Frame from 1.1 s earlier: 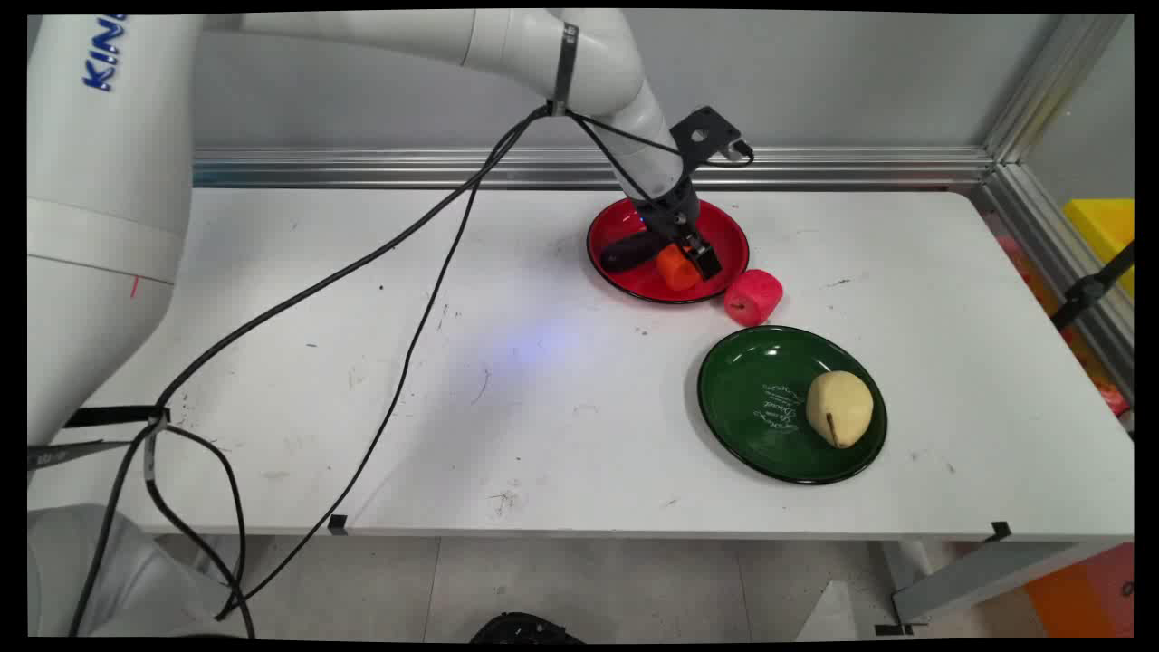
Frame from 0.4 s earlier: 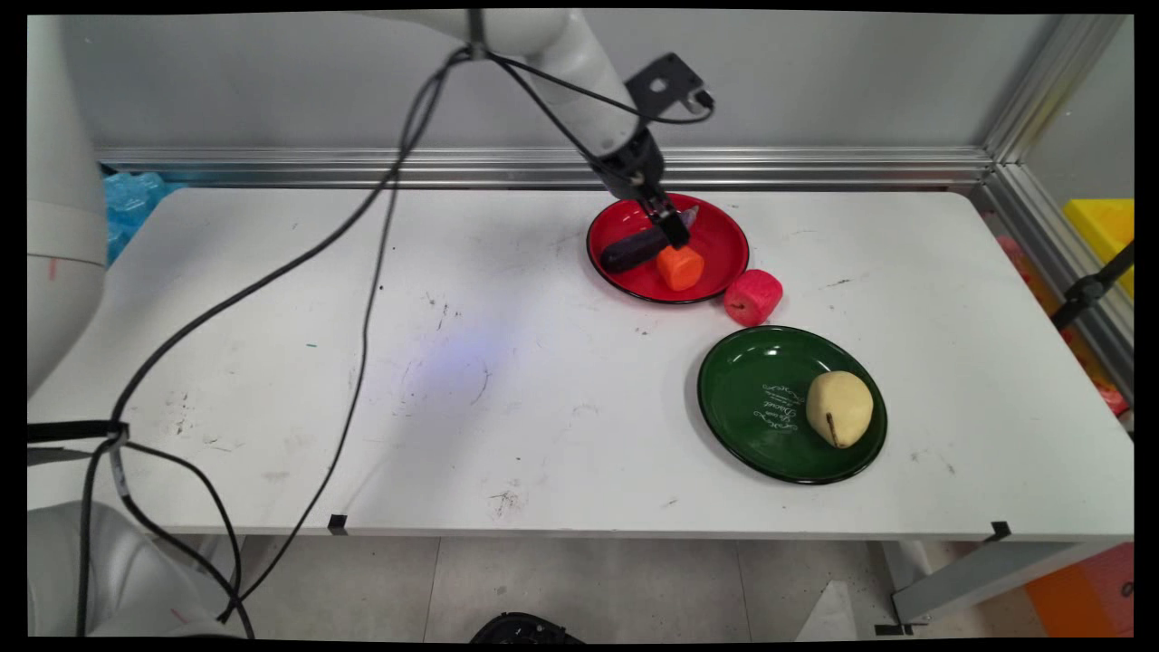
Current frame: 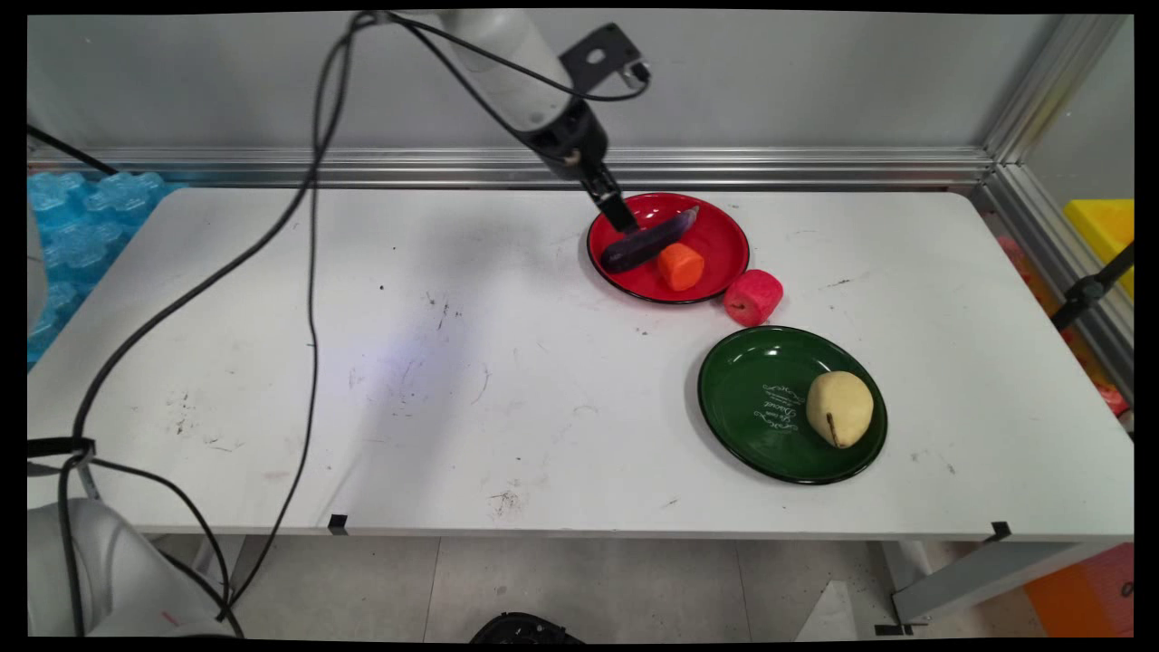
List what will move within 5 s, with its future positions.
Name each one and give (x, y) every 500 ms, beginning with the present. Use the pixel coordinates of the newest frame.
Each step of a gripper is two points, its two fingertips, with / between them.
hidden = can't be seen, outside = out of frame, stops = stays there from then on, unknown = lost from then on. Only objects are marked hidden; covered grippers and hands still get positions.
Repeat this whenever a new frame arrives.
purple eggplant: (648, 243) (648, 243) (648, 243) (648, 243) (648, 243) (648, 243) (648, 243) (648, 243) (651, 231) (644, 219) (632, 209)
robot gripper: (630, 230)/(627, 219) (589, 219)/(592, 212) (576, 206)/(580, 201) (589, 203)/(590, 196) (612, 216)/(609, 205) (633, 232)/(627, 220) (650, 250)/(639, 234) (652, 256)/(641, 240) (650, 243)/(641, 228) (634, 230)/(629, 214) (611, 220)/(608, 202)

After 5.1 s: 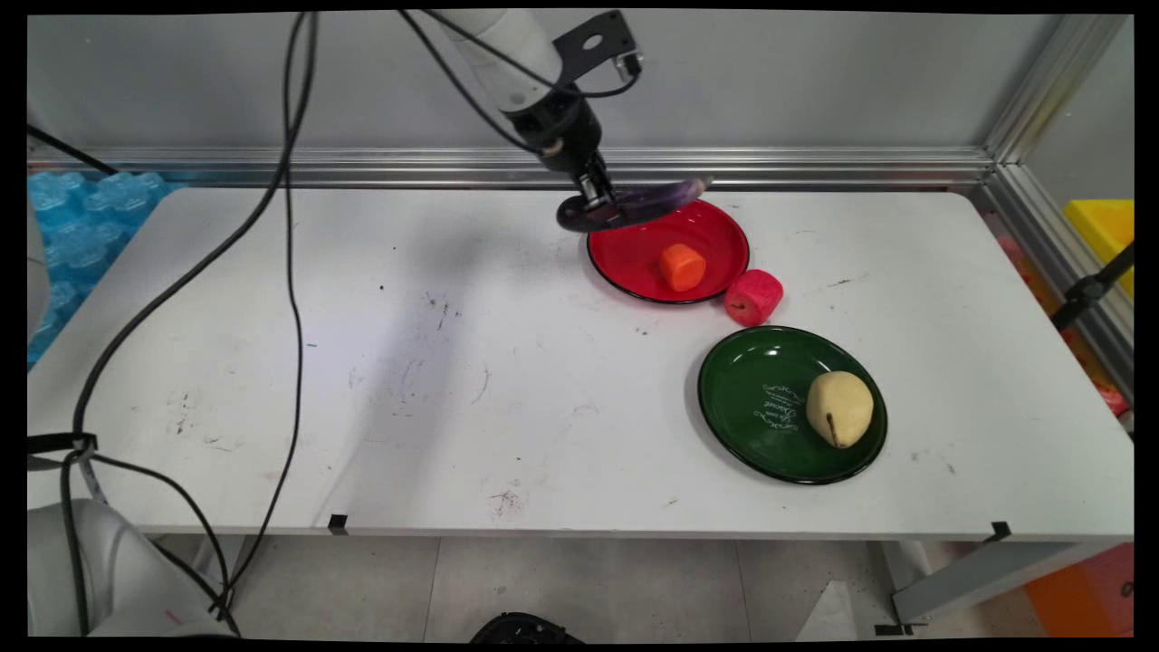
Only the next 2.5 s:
purple eggplant: (628, 206) (601, 263) (581, 330) (574, 390) (587, 433) (595, 447)
robot gripper: (605, 217)/(603, 199) (571, 272)/(576, 252) (543, 339)/(554, 317) (536, 395)/(549, 375) (548, 439)/(561, 418) (559, 464)/(577, 420)

